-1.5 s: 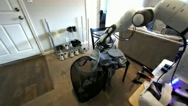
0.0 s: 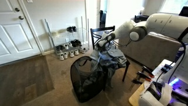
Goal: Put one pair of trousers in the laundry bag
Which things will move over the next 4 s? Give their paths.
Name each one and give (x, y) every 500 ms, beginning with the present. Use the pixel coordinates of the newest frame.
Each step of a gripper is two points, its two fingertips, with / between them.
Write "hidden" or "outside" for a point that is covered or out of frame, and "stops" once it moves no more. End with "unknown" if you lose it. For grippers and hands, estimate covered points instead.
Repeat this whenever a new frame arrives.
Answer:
blue-grey trousers: (93, 67) (93, 67) (93, 67) (93, 66) (92, 65) (91, 65) (91, 67) (89, 69) (88, 70)
gripper: (102, 51)/(99, 49) (100, 50)/(100, 50) (99, 49)/(99, 49) (95, 48)/(95, 48) (92, 49)/(92, 49) (89, 48)/(89, 48) (90, 53)/(90, 53) (91, 58)/(90, 58) (86, 59)/(86, 59)

